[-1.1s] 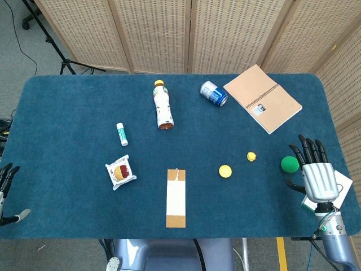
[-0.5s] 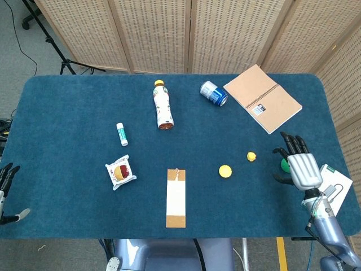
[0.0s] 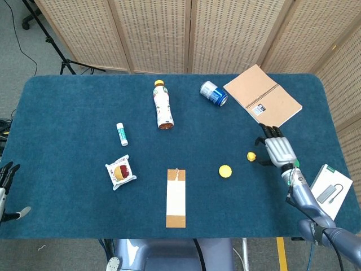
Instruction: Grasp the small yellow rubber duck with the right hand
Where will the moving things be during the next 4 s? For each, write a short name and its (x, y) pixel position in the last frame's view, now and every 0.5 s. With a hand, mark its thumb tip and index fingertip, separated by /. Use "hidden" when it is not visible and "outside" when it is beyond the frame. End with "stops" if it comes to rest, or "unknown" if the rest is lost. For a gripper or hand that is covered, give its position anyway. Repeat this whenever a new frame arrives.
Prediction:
small yellow rubber duck: (252, 156) (252, 156) (251, 156) (249, 157) (244, 159) (225, 172) stops
right robot hand: (258, 161)/(256, 145) (254, 161)/(253, 148) (253, 160)/(252, 151) (251, 161)/(251, 152) (247, 163)/(246, 154) (229, 176)/(228, 167) stops

